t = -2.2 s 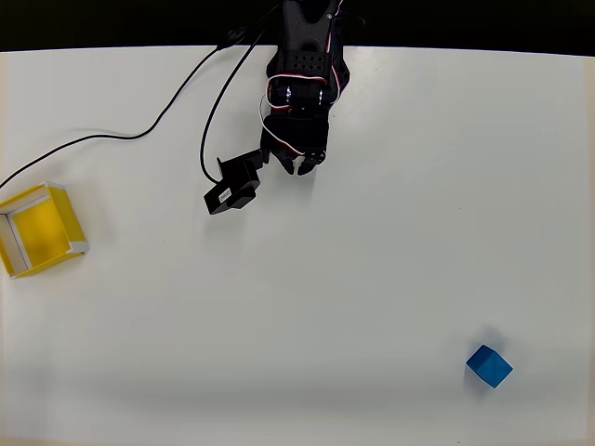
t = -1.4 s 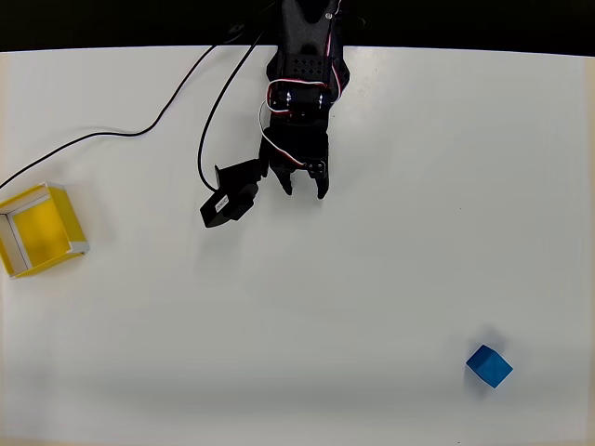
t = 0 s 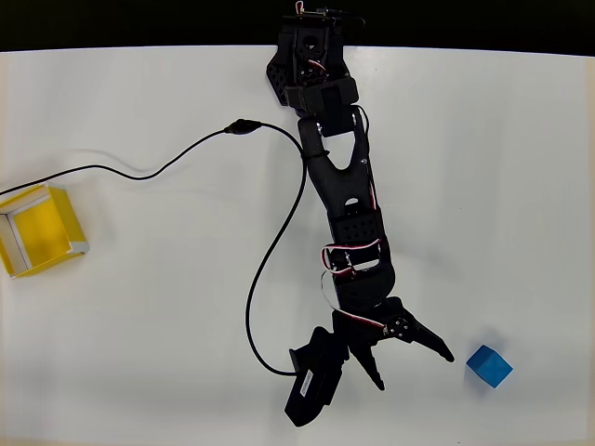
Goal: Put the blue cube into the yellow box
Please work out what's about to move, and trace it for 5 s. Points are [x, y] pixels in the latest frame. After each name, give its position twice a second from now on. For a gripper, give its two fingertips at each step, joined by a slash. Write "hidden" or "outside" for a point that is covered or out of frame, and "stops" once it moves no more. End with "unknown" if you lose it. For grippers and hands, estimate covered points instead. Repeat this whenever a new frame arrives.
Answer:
blue cube: [489, 366] [489, 366] [489, 366] [489, 366] [489, 366] [488, 367] [488, 369] [487, 372] [485, 374] [474, 380] [450, 390]
gripper: [385, 387]/[449, 375] [419, 389]/[486, 370] [446, 382]/[507, 357] [458, 384]/[512, 359] [465, 380]/[507, 358] [471, 378]/[500, 361] [470, 375]/[494, 361] [471, 377]/[491, 364] [469, 378]/[489, 365] [456, 383]/[476, 372] [432, 393]/[453, 383]

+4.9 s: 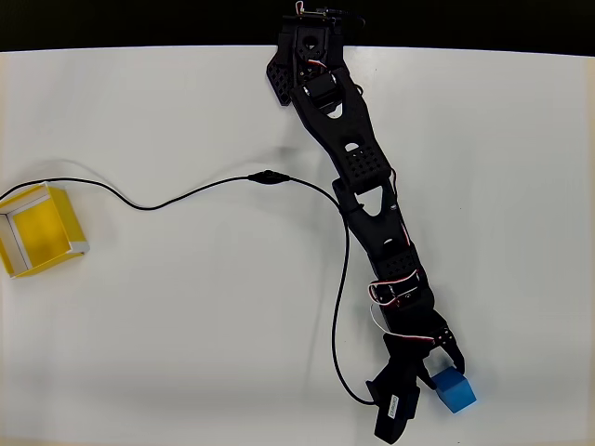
blue cube: [454, 389] [435, 390] [395, 383] [294, 364] [185, 309] [106, 238] [66, 221] [38, 231] [32, 238] [33, 237] [33, 233]
gripper: [437, 391]/[458, 381] [419, 390]/[442, 380] [380, 382]/[407, 375] [277, 361]/[307, 363] [169, 292]/[195, 305] [99, 220]/[118, 241] [62, 200]/[76, 223] [34, 216]/[48, 239] [33, 223]/[46, 245] [26, 218]/[39, 240] [20, 210]/[33, 235]

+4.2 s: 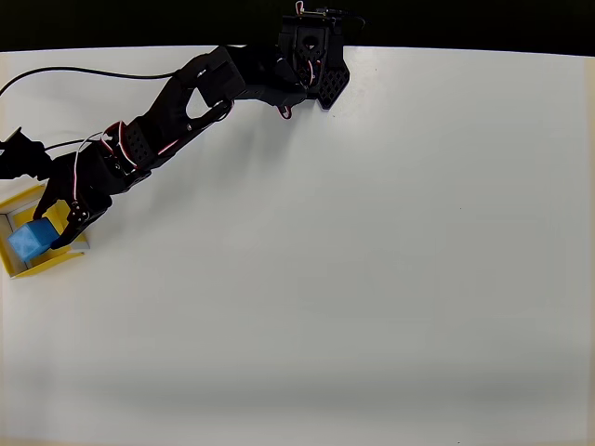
gripper: [33, 223]/[46, 244] [22, 213]/[34, 234] [20, 210]/[34, 236] [45, 243]/[59, 261] [177, 277]/[184, 281] [279, 252]/[283, 252] [297, 200]/[300, 200] [294, 174]/[297, 174] stops

